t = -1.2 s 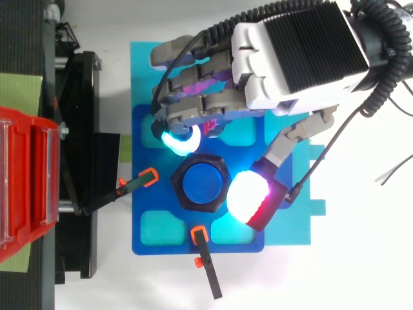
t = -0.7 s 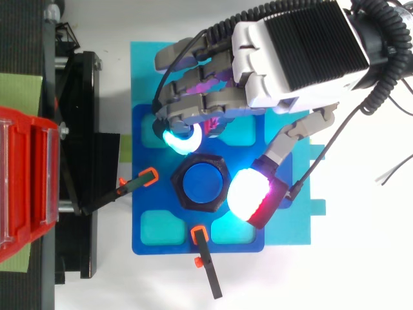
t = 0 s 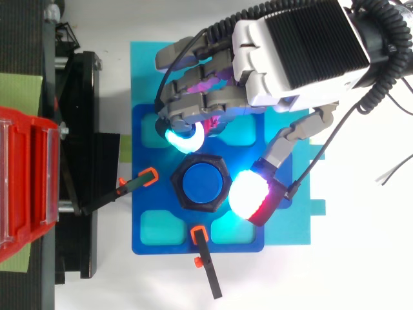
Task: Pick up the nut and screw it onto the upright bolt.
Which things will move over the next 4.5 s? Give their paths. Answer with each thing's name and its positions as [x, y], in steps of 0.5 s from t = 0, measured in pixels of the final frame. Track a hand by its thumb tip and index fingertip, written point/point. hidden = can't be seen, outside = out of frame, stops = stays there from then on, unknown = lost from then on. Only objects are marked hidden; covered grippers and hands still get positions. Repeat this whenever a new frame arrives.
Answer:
robot hand with glowing fingertips: [243, 198]/[187, 143] [245, 198]/[190, 143] [245, 198]/[190, 143] [245, 198]/[190, 143] [245, 198]/[190, 143] [245, 198]/[179, 143] [254, 206]/[170, 147] [267, 211]/[164, 145] [288, 194]/[173, 115] [310, 184]/[195, 84]

